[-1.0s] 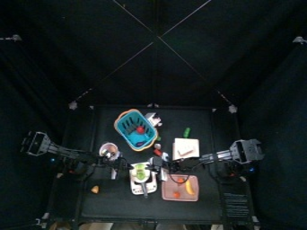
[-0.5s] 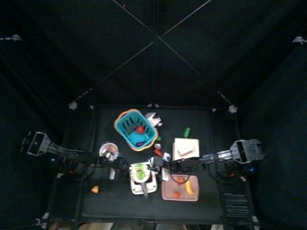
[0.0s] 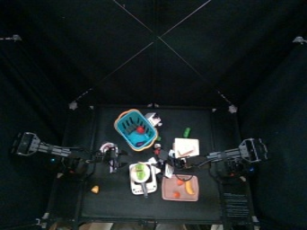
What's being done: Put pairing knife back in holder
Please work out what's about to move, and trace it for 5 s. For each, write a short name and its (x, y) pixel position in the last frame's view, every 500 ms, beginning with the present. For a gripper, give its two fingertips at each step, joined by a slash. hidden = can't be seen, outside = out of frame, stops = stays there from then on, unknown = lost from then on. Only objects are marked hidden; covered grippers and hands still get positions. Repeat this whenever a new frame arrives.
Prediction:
paring knife: (143, 170) (156, 144) (158, 124) (156, 118) (155, 117) (155, 117) (155, 117) (154, 117) (153, 117) stops
robot's left gripper: (131, 155)/(131, 165) (123, 137)/(125, 148) stops
robot's right gripper: (156, 167)/(157, 164) (161, 148)/(163, 146) (169, 129)/(172, 127) (169, 124)/(171, 122) (168, 123)/(170, 121) (167, 123)/(169, 122) (166, 124)/(168, 123) (165, 123)/(167, 122) (163, 123)/(165, 121) (160, 122)/(163, 119) (157, 122)/(162, 117)

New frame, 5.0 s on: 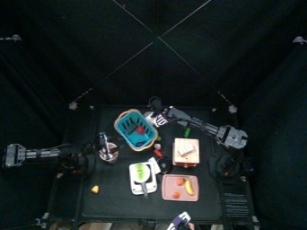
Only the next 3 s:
robot's right gripper: (157, 122)/(162, 117) (156, 121)/(162, 116) (163, 124)/(168, 120) (164, 121)/(166, 120) (164, 120)/(166, 119) stops

